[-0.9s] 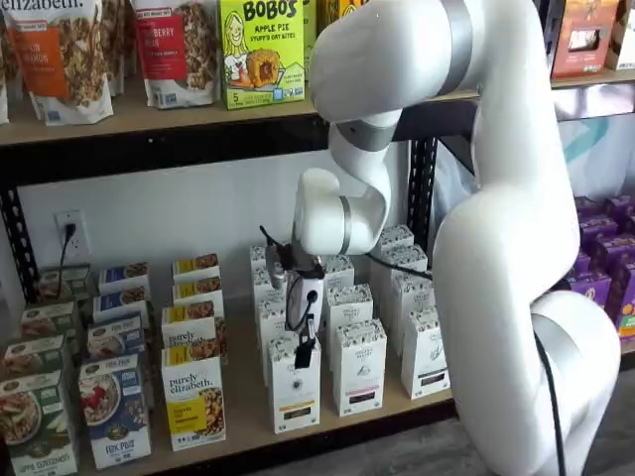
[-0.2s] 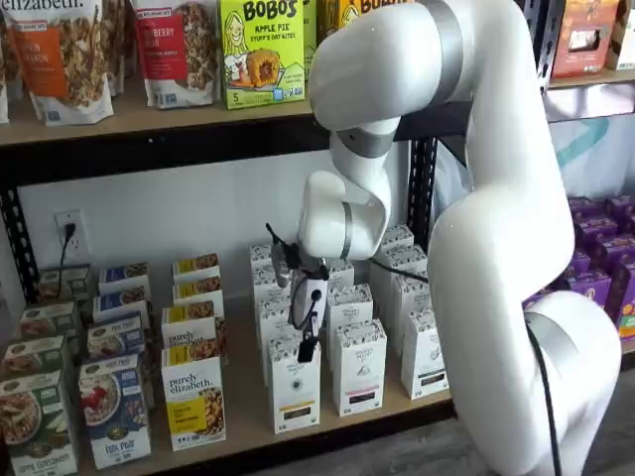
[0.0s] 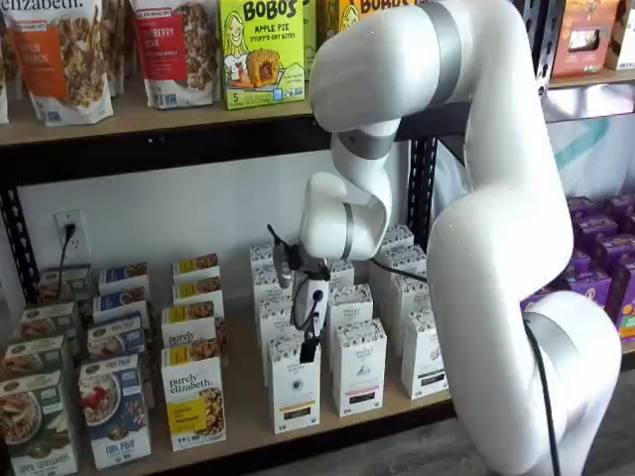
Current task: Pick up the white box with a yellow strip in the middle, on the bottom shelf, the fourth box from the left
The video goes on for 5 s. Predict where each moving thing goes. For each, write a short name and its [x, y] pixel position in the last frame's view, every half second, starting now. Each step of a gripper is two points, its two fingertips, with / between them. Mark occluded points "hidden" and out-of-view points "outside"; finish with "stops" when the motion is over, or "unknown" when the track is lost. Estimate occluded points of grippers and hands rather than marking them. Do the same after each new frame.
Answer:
gripper: [307, 357]/[298, 324] [307, 358]/[298, 325] [305, 359]/[296, 327] [302, 360]/[293, 329] [303, 358]/[294, 327] [305, 355]/[297, 326] [305, 361]/[297, 333] [305, 367]/[296, 338] [306, 371]/[297, 342] [305, 370]/[298, 348] [305, 369]/[298, 347]

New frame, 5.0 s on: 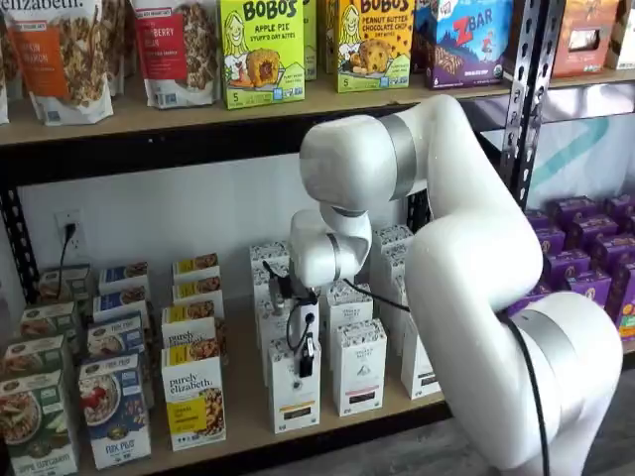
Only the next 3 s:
white box with yellow strip: [295, 385] [295, 385] [293, 385] [292, 386] [293, 391] [297, 399] [301, 407]
gripper: [305, 369]/[298, 347] [305, 368]/[299, 349] [301, 368]/[297, 352] [301, 368]/[297, 353] [301, 373]/[297, 357] [306, 382]/[301, 365] [311, 386]/[305, 368]

